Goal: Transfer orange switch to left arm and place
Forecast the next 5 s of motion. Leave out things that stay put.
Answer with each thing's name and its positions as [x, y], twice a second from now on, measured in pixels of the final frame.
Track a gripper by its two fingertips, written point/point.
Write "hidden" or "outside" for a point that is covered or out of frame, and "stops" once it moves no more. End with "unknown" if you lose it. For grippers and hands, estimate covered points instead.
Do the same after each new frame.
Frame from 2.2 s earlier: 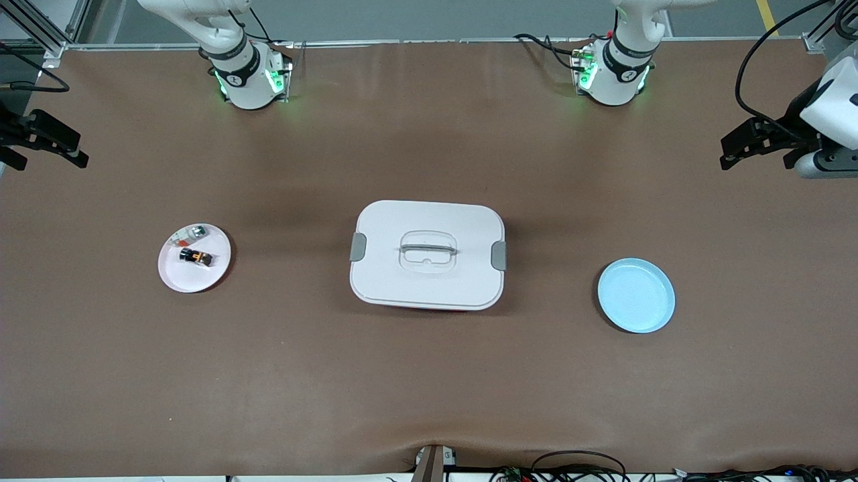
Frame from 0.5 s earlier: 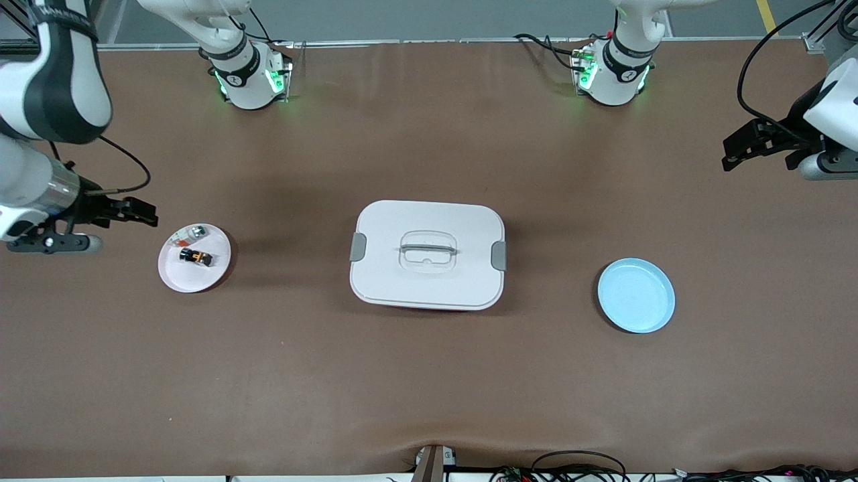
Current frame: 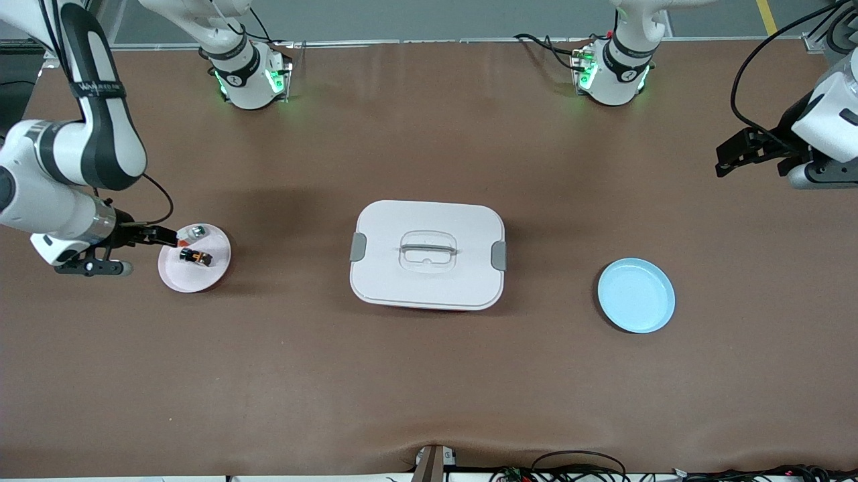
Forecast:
orange and black switch: [196, 257] [196, 257] [196, 257] [196, 257] [196, 257] [196, 257] [196, 257] [197, 256] [195, 248] [194, 229] [228, 204]
robot's left gripper: [720, 173]/[777, 172] [711, 188]/[766, 187] [700, 200]/[753, 200] [697, 204]/[750, 204] [695, 206]/[748, 206] [689, 207]/[741, 208] [684, 207]/[736, 208] [680, 206]/[732, 208] stops
robot's right gripper: [134, 242]/[173, 243] [156, 244]/[192, 247] [166, 248]/[201, 253] [176, 250]/[208, 259] [178, 252]/[210, 261] [177, 253]/[209, 262] [179, 254]/[211, 262] [184, 255]/[209, 261] [178, 251]/[204, 256] [173, 224]/[201, 230] [213, 189]/[238, 201]

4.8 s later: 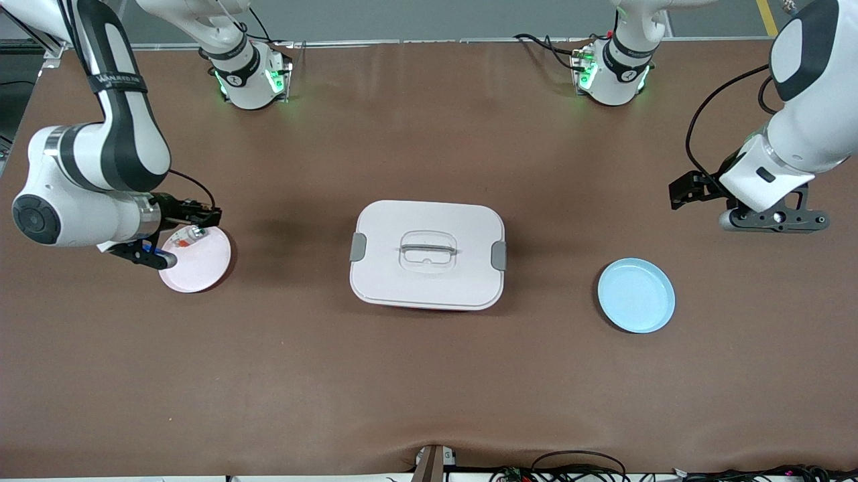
orange and black switch: [204, 214] [258, 190] [317, 168] [392, 152] [460, 138] [497, 136] stops
robot's left gripper: [675, 205]/[726, 207] [671, 205]/[722, 208] [640, 197]/[689, 203] [615, 190]/[657, 199] [587, 183]/[622, 194] [541, 167]/[574, 181] [537, 139]/[568, 154] [497, 132]/[527, 147] [489, 132]/[518, 146] [488, 135]/[513, 147] [488, 137]/[510, 147]
robot's right gripper: [191, 205]/[218, 214] [244, 175]/[268, 191] [310, 145]/[333, 168] [397, 131]/[414, 160] [457, 122]/[469, 152] [495, 121]/[506, 152] stops

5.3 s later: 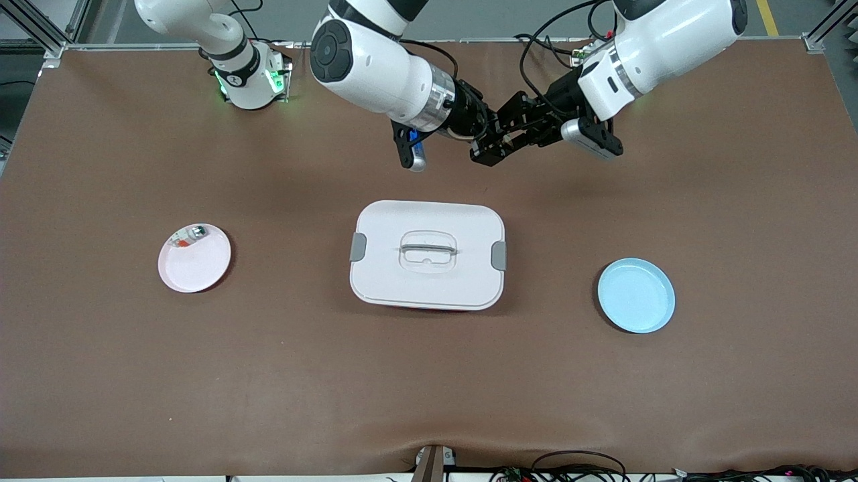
orange and black switch: [500, 137] [499, 137] [498, 138] [497, 141] [507, 154] [549, 182] [596, 212] [633, 239] [647, 260] [657, 276] [655, 282]
robot's left gripper: [488, 139]/[507, 148] [486, 140]/[501, 147] [486, 142]/[501, 148] [486, 145]/[500, 151] [501, 156]/[516, 163] [536, 182]/[554, 189] [588, 212]/[605, 221] [627, 234]/[642, 247] [636, 250]/[647, 265] [643, 267]/[650, 283] [645, 280]/[648, 296]
robot's right gripper: [497, 121]/[508, 152] [497, 122]/[508, 153] [497, 123]/[508, 154] [494, 116]/[509, 157] [492, 120]/[505, 161] [456, 113]/[479, 150] [376, 129]/[412, 153] [313, 142]/[355, 154] [226, 174]/[270, 176] [153, 198]/[197, 195] [106, 204]/[155, 200]

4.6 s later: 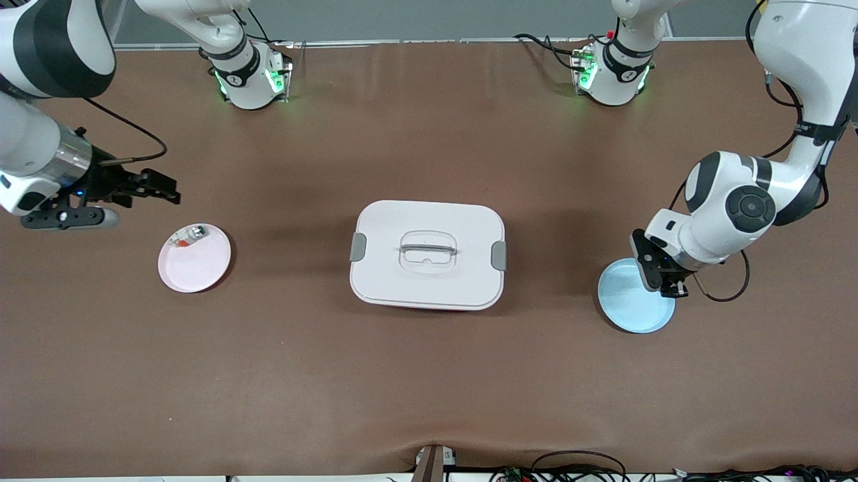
orange and black switch: [660, 280] [653, 283] [647, 287] [641, 290] stops
robot's left gripper: [648, 271]/[654, 287] [641, 282]/[644, 298] [636, 286]/[638, 301] [637, 287]/[638, 303] [634, 288]/[635, 304] [634, 289]/[635, 304] [633, 289]/[634, 304] [631, 282]/[635, 311] [638, 287]/[650, 322] [656, 290]/[679, 326] [660, 287]/[697, 319]
robot's right gripper: [135, 202]/[180, 199] [98, 199]/[149, 196] [70, 188]/[123, 187] [61, 183]/[116, 181] [41, 179]/[101, 179] [41, 180]/[99, 179] [36, 179]/[94, 179] [36, 183]/[94, 182] stops

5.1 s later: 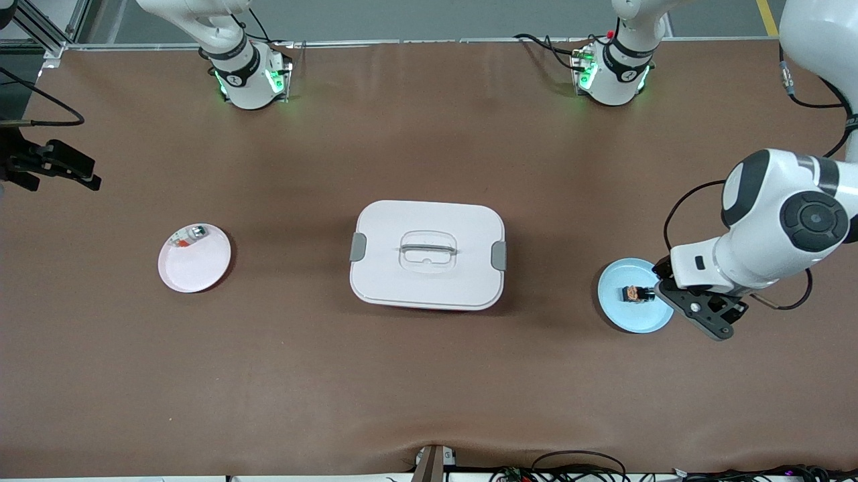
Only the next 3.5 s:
robot's left gripper: [661, 285]/[700, 316] [659, 274]/[710, 285] [660, 268]/[712, 267] [709, 263]/[764, 256] [720, 247]/[777, 238] [732, 200]/[791, 195] [730, 163]/[788, 158] [727, 149]/[784, 144]

